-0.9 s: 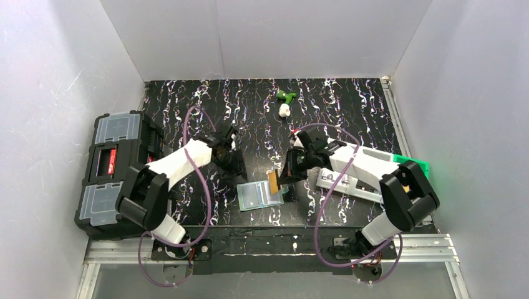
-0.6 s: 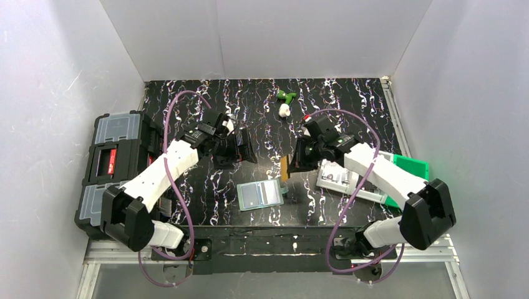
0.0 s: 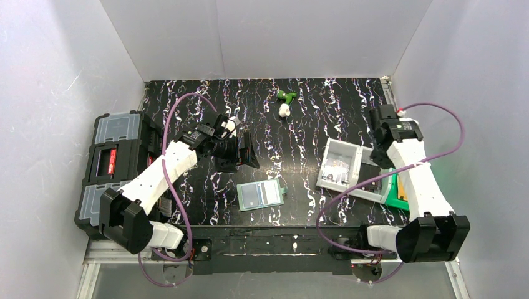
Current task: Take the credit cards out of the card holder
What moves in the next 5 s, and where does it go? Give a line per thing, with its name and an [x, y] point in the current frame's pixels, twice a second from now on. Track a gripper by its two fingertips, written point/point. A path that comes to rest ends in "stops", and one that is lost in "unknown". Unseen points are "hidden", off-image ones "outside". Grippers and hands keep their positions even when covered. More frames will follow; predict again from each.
robot's left gripper: [239, 169]/[259, 167] [240, 170]/[260, 168] [240, 171]/[260, 169] [238, 171]/[259, 169] [231, 170]/[253, 167] [223, 182]/[245, 176] [218, 188]/[239, 180] [220, 193]/[233, 186] [233, 193]/[237, 191] [239, 195]/[239, 195] [230, 194]/[230, 194]
robot's right gripper: [384, 167]/[384, 167] [408, 175]/[408, 175] [402, 173]/[412, 177] [389, 161]/[408, 171] [343, 145]/[367, 155] [281, 161]/[303, 164] [255, 184]/[274, 184] [249, 189]/[262, 188] [259, 192]/[272, 190] [254, 193]/[266, 192] [247, 196]/[258, 194]

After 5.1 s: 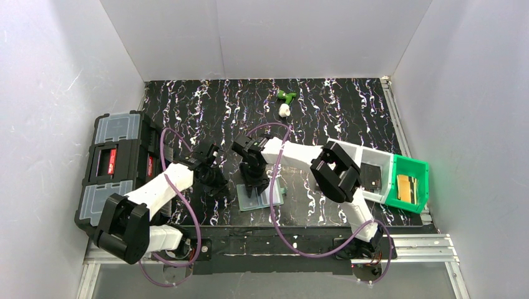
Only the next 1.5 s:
robot's left gripper: [230, 194]/[230, 194] [237, 199]/[237, 199] [244, 199]/[244, 199] [245, 200]/[245, 200]

